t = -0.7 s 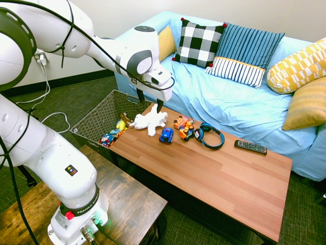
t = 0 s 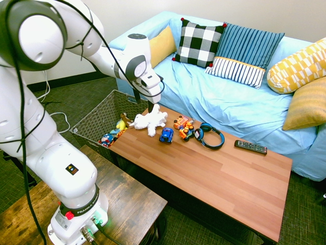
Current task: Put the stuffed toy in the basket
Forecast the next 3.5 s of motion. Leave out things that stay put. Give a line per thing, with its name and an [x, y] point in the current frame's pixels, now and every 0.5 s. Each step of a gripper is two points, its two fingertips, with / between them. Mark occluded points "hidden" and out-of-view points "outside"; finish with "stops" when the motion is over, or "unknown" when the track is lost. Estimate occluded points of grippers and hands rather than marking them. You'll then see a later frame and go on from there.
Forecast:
white stuffed animal: [150, 120] [150, 120] [150, 120] [150, 120] [150, 121] [146, 121] [135, 105] [119, 110]
robot gripper: [139, 104]/[150, 113] [140, 108]/[150, 118] [142, 113]/[150, 123] [144, 117]/[150, 127] [143, 118]/[148, 128] [143, 120]/[146, 125] [129, 102]/[135, 106] [113, 107]/[119, 110]

